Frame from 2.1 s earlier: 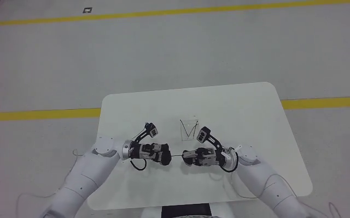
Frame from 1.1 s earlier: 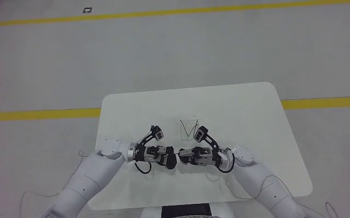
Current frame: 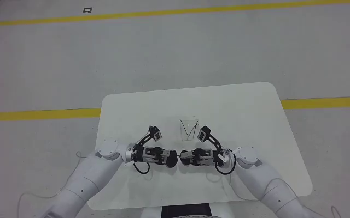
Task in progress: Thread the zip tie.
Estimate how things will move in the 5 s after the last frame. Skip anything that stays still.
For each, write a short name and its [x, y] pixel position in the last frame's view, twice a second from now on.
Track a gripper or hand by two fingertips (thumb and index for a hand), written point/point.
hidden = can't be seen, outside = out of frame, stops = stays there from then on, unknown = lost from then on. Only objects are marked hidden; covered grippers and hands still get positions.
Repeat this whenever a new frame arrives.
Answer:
black zip tie: [174, 155] [173, 158] [173, 160] [173, 160] [173, 158] [170, 155] [166, 151] [161, 147] [158, 145] stops
robot's left gripper: [177, 160]/[175, 154] [177, 161]/[177, 157] [177, 161]/[177, 161] [177, 161]/[177, 160] [177, 160]/[177, 160] [174, 157]/[174, 157] [176, 157]/[176, 157] [163, 147]/[163, 147] stops
robot's right gripper: [179, 156]/[179, 156] [179, 160]/[179, 160] [178, 161]/[178, 161] [178, 161]/[178, 161] [178, 159]/[178, 160] [189, 145]/[184, 161] [191, 143]/[185, 161] [191, 143]/[185, 161] [191, 143]/[185, 161] [192, 139]/[193, 151] [191, 145]/[200, 149]

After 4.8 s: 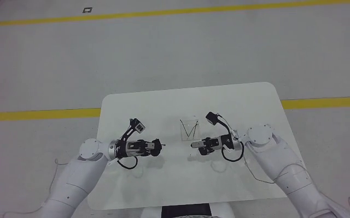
robot's right gripper: [191, 145]/[200, 149] [190, 144]/[199, 148] [180, 134]/[197, 134] [179, 133]/[196, 133] [178, 134]/[196, 133] [178, 131]/[199, 126] [176, 131]/[198, 125] [175, 133]/[196, 125] [175, 133]/[196, 125] [181, 130]/[187, 128] [184, 129]/[184, 129]

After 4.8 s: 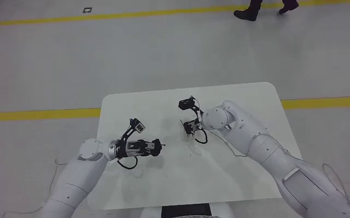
black zip tie: [158, 145] [158, 145] [158, 145] [158, 145] [158, 145] [158, 145] [158, 145] [158, 145] [159, 142] [161, 138] [160, 138]
black zip tie: [184, 128] [184, 128] [184, 127] [184, 126] [184, 126] [183, 124] [182, 124] [182, 130] [178, 130] [174, 128] [173, 127]
robot's left gripper: [161, 146]/[161, 146] [161, 146]/[161, 146] [161, 146]/[161, 146] [161, 146]/[161, 146] [161, 146]/[161, 146] [161, 146]/[161, 146] [161, 146]/[161, 146] [161, 146]/[161, 146] [165, 141]/[165, 141] [165, 137]/[165, 137] [162, 137]/[162, 137]
robot's right gripper: [184, 129]/[184, 129] [182, 129]/[186, 127] [183, 128]/[186, 127] [181, 128]/[187, 126] [183, 127]/[185, 127] [183, 125]/[183, 125] [183, 127]/[183, 127] [182, 132]/[182, 132] [173, 128]/[173, 128] stops

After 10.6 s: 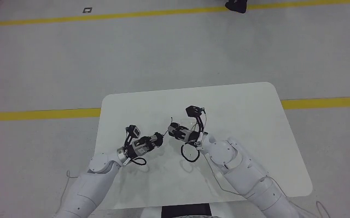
black zip tie: [168, 127] [166, 129] [166, 130] [166, 130] [166, 129] [166, 130] [165, 131] [165, 132] [161, 132] [157, 131] [157, 130]
robot's left gripper: [162, 136]/[162, 136] [162, 136]/[162, 136] [162, 136]/[162, 136] [162, 136]/[162, 136] [162, 136]/[162, 136] [162, 136]/[162, 136] [162, 136]/[162, 136] [162, 136]/[162, 136] [154, 136]/[154, 135] stops
robot's right gripper: [168, 127]/[168, 127] [165, 130]/[165, 130] [164, 131]/[164, 131] [164, 133]/[164, 133] [165, 131]/[165, 131] [165, 130]/[165, 130] [163, 129]/[178, 128] [165, 130]/[183, 127] [166, 141]/[189, 123] [164, 147]/[187, 126] [161, 149]/[182, 128]

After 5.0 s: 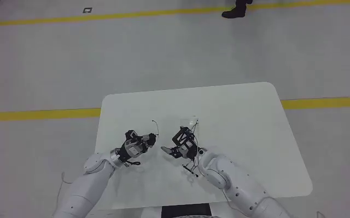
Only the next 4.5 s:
robot's right gripper: [161, 149]/[182, 128] [157, 151]/[178, 127] [159, 144]/[168, 134] [158, 141]/[164, 134] [158, 138]/[162, 134] [160, 135]/[160, 135] [162, 135]/[163, 135] [164, 135]/[164, 135] [166, 134]/[166, 134] [169, 133]/[169, 133]

